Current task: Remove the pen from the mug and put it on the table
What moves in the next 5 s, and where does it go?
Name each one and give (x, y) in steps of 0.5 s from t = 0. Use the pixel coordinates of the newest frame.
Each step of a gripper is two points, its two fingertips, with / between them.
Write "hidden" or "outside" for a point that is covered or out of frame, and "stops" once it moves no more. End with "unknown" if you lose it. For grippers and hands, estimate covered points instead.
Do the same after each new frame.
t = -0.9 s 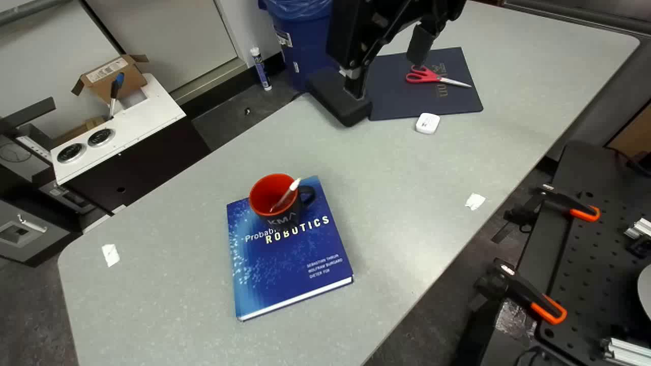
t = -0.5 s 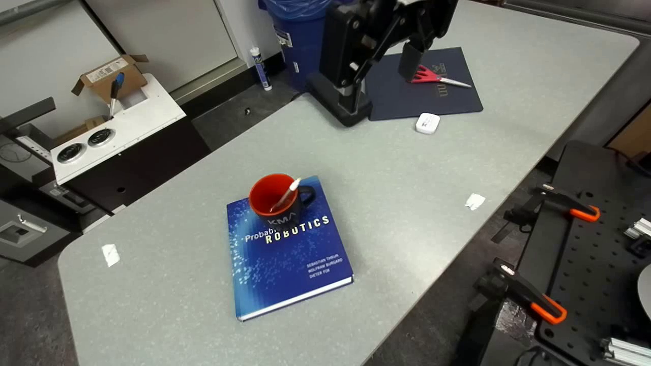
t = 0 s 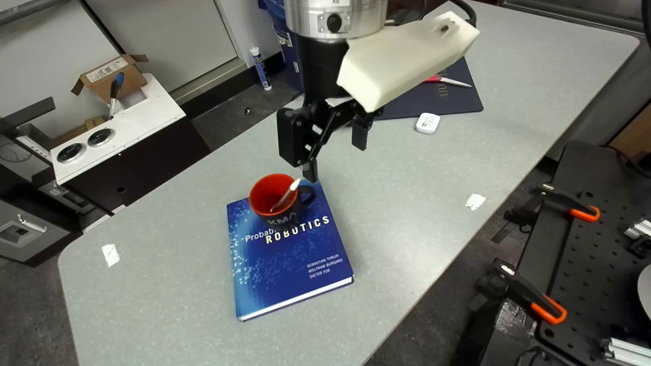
white and silver pen: (285, 196) (285, 196) (285, 196) (285, 196) (285, 196) (282, 195) (270, 171) (321, 147) hidden hidden (369, 180)
gripper: (358, 144)/(313, 174) (359, 145)/(316, 174) (343, 150)/(302, 174) (323, 162)/(283, 186) (308, 178)/(283, 193) (294, 190)/(288, 194) (282, 171)/(276, 175) (326, 143)/(320, 147) (378, 151)/(373, 153) (381, 175)/(366, 182) (386, 160)/(348, 174)

